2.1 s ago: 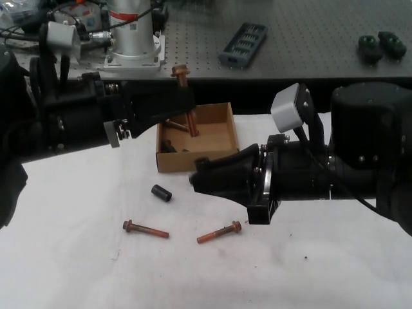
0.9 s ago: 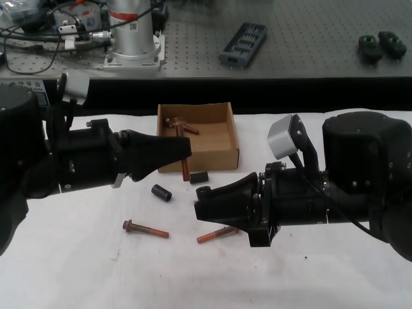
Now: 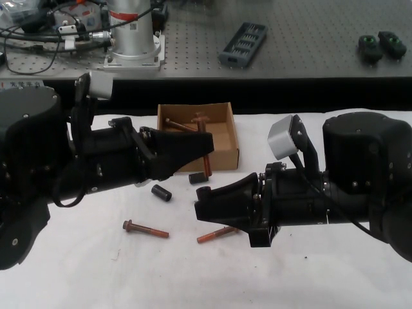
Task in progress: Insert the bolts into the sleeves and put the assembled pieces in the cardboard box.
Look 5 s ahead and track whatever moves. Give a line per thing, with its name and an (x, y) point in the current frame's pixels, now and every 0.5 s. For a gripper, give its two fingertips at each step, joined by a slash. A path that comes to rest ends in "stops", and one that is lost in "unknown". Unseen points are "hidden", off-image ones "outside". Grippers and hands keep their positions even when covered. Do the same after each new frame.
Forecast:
copper bolt: (204, 144) (203, 143) (203, 143) (203, 144) (205, 149) (212, 172) (219, 162) (208, 114) (201, 104) (198, 117) (196, 132)
black sleeve: (205, 198) (205, 198) (203, 191) (206, 181) (208, 172) (211, 167) (218, 155) (206, 107) (199, 98) hidden hidden
robot's left gripper: (207, 150)/(210, 150) (205, 144)/(208, 144) (204, 143)/(207, 144) (202, 141)/(205, 142) (204, 146)/(207, 146) (207, 156)/(210, 157) (164, 145)/(180, 146) (76, 152)/(101, 163) (61, 182)/(74, 189) (58, 207)/(71, 212) (58, 207)/(71, 212)
robot's right gripper: (202, 207)/(205, 203) (202, 207)/(205, 203) (200, 198)/(203, 194) (201, 188)/(204, 184) (206, 174)/(209, 171) (206, 173)/(209, 169) (215, 160)/(219, 157) (211, 109)/(216, 109) (197, 103)/(201, 103) (196, 101)/(211, 99) (205, 155)/(218, 150)

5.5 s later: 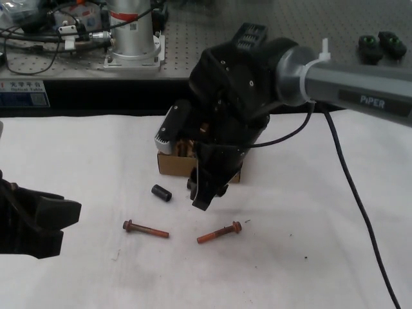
black sleeve: (197, 185) (197, 185) (197, 185) (197, 185) (197, 185) (197, 185) (197, 185) (197, 185) (200, 188) (207, 194) (232, 229)
robot's left gripper: (58, 207)/(71, 212) (58, 207)/(71, 212) (57, 206)/(70, 211) (40, 190)/(54, 198) (40, 195)/(54, 203) (40, 195)/(54, 203) (40, 195)/(54, 203) (40, 195)/(54, 203) (39, 206)/(53, 214) (39, 206)/(52, 216) (31, 206)/(46, 214)
robot's right gripper: (198, 196)/(206, 180) (228, 218)/(235, 201) (219, 214)/(222, 196) (221, 233)/(224, 215) (200, 211)/(205, 197) (205, 198)/(211, 184) (202, 191)/(209, 177) (199, 194)/(206, 180) (195, 183)/(199, 177) (200, 193)/(204, 187) (226, 231)/(230, 226)

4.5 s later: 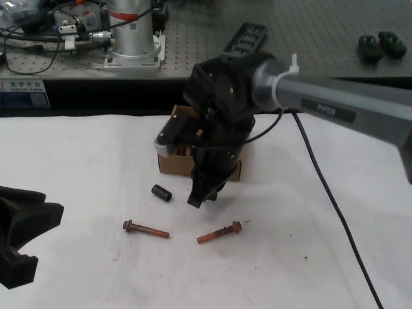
black sleeve: (207, 194) (232, 229) (256, 277) (272, 276) (272, 276) (272, 276) (271, 276) (270, 276) hidden hidden (298, 233)
robot's left gripper: (39, 206)/(52, 216) (31, 206)/(46, 214) (36, 229)/(50, 236) (36, 229)/(50, 236) (36, 229)/(50, 236) (36, 229)/(50, 236) (36, 229)/(50, 236) (44, 232)/(58, 239) (126, 204)/(144, 217) (198, 226)/(209, 244) (211, 211)/(220, 230)
robot's right gripper: (200, 193)/(204, 187) (226, 231)/(230, 226) (248, 278)/(251, 274) (272, 280)/(281, 264) (265, 280)/(273, 264) (257, 284)/(266, 268) (262, 286)/(270, 270) (264, 276)/(268, 271) (279, 203)/(284, 199) (297, 245)/(303, 242) (299, 236)/(304, 233)

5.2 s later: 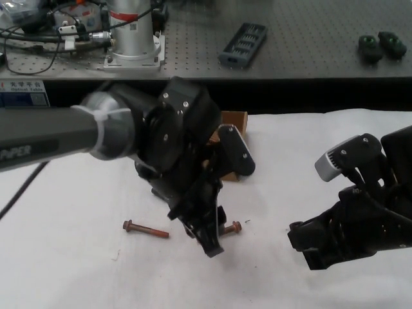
black sleeve: (298, 233) (298, 233) (298, 233) (297, 232) (293, 224) (259, 184) (233, 181) (222, 213) (211, 245) (202, 256) (214, 212)
copper bolt: (220, 232) (220, 232) (220, 232) (221, 234) (211, 191) (172, 101) (148, 84) (143, 123) (137, 161) (144, 174) (152, 158)
robot's left gripper: (213, 209)/(221, 229) (216, 221)/(224, 242) (217, 231)/(225, 252) (225, 228)/(234, 246) (224, 227)/(227, 230) (152, 70)/(156, 68) (178, 95)/(180, 92) (174, 119)/(175, 117) (144, 154)/(147, 155) (144, 169)/(149, 171) (156, 154)/(160, 156)
robot's right gripper: (299, 236)/(304, 233) (299, 236)/(304, 233) (299, 236)/(304, 233) (299, 236)/(304, 233) (298, 234)/(303, 231) (265, 177)/(269, 174) (233, 194)/(235, 191) (233, 231)/(235, 228) (224, 258)/(225, 253) (201, 260)/(203, 254) (216, 215)/(218, 210)

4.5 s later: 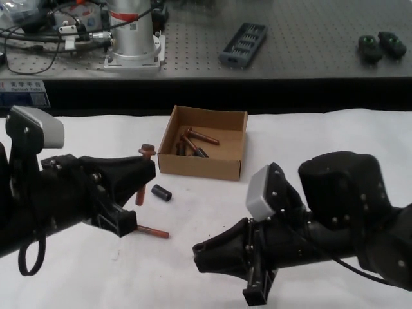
black sleeve: (202, 256) (214, 212) (219, 205) (218, 197) (217, 199) (216, 196) (209, 193) (202, 200) (202, 202) (201, 204) (200, 200)
copper bolt: (144, 174) (152, 158) (189, 172) (198, 169) (198, 144) (199, 131) (201, 137) (203, 144) (203, 153) (203, 161) (204, 164)
robot's left gripper: (144, 169)/(149, 171) (156, 154)/(160, 156) (189, 157)/(192, 160) (200, 163)/(203, 165) (201, 132)/(204, 133) (200, 125)/(202, 126) (203, 135)/(205, 135) (205, 139)/(207, 140) (205, 145)/(207, 145) (207, 153)/(208, 154) (209, 164)/(210, 164)
robot's right gripper: (201, 260)/(203, 254) (216, 215)/(218, 210) (219, 210)/(221, 205) (219, 200)/(221, 196) (219, 201)/(221, 197) (216, 196)/(217, 192) (209, 196)/(211, 191) (204, 200)/(206, 196) (203, 205)/(204, 201) stops

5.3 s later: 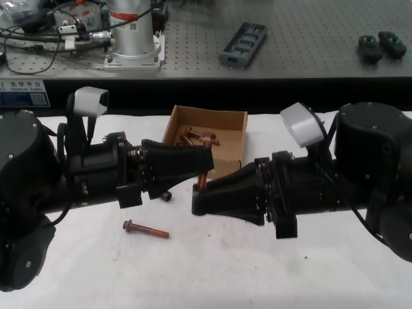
black sleeve: (200, 199) (205, 187) (210, 171) (216, 135) (213, 108) (205, 110) (210, 121) hidden hidden hidden hidden
copper bolt: (205, 166) (207, 164) (209, 172) (215, 141) (213, 113) (205, 115) (210, 126) hidden hidden hidden hidden
robot's left gripper: (211, 167)/(212, 169) (212, 165)/(213, 167) (206, 159)/(211, 172) (183, 152)/(189, 165) (76, 109)/(92, 124) (36, 205)/(49, 210) (28, 210)/(38, 213) (7, 204)/(36, 209) outside/(15, 214) outside/(4, 226) outside
robot's right gripper: (202, 188)/(202, 184) (207, 177)/(207, 174) (210, 173)/(210, 170) (223, 153)/(224, 151) (207, 108)/(210, 108) (206, 104)/(210, 104) (207, 118)/(218, 119) (193, 140)/(207, 136) (160, 188)/(174, 180) (160, 188)/(173, 179) (170, 197)/(176, 193)

